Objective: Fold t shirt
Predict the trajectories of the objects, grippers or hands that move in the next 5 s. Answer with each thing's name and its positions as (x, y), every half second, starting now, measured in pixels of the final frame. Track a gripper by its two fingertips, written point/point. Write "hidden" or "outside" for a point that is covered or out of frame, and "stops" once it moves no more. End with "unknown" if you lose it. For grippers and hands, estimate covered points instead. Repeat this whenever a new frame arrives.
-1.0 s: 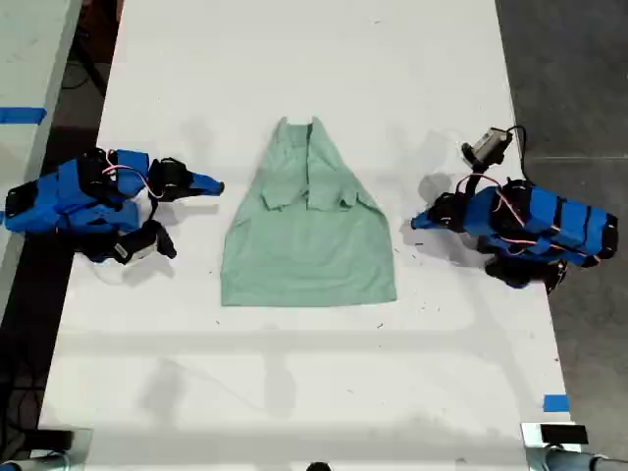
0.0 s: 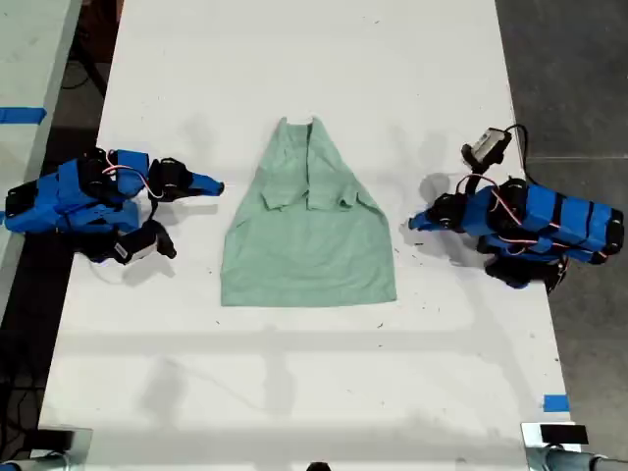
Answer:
robot's right gripper: (418, 224)/(422, 226) (390, 236)/(405, 239) (392, 243)/(395, 243) (345, 233)/(348, 233) (309, 243)/(324, 242) (365, 227)/(367, 227) (403, 233)/(405, 234) (415, 228)/(417, 229) stops

